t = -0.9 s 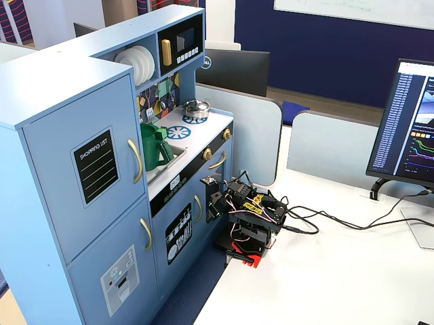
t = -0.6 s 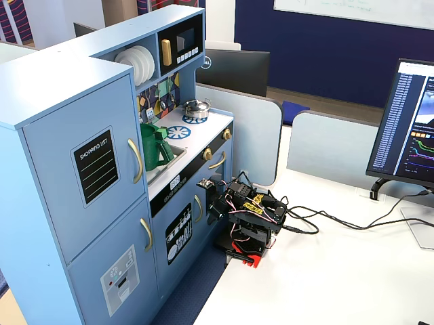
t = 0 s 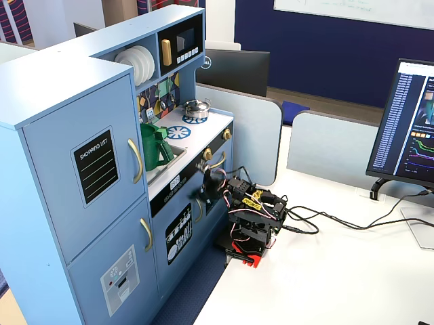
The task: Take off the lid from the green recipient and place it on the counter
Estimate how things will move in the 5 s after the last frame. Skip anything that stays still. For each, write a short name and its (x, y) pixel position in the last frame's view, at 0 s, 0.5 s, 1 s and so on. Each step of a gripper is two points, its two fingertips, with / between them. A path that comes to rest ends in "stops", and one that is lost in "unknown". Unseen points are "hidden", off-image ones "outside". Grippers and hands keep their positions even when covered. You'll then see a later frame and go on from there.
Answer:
green lid: (149, 131) (149, 131) (149, 131) (149, 131) (149, 131) (149, 131) (149, 128) (149, 126) (159, 120) (183, 113) (188, 125)
black robot gripper: (189, 200)/(191, 194) (175, 169)/(182, 160) (165, 150)/(178, 138) (156, 142)/(167, 129) (149, 139)/(161, 127) (150, 137)/(160, 127) (152, 133)/(160, 125) (154, 129)/(159, 123) (166, 123)/(171, 118) (188, 118)/(194, 115) (192, 130)/(199, 127)

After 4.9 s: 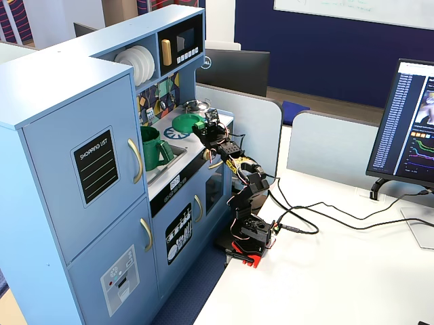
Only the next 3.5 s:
green lid: (189, 123) (188, 133) stops
black robot gripper: (192, 128)/(199, 125) (192, 136)/(198, 133) (189, 139)/(200, 133) (187, 140)/(200, 133) (188, 167)/(198, 158) (192, 193)/(198, 184) (200, 209)/(203, 202) (207, 224)/(207, 219)

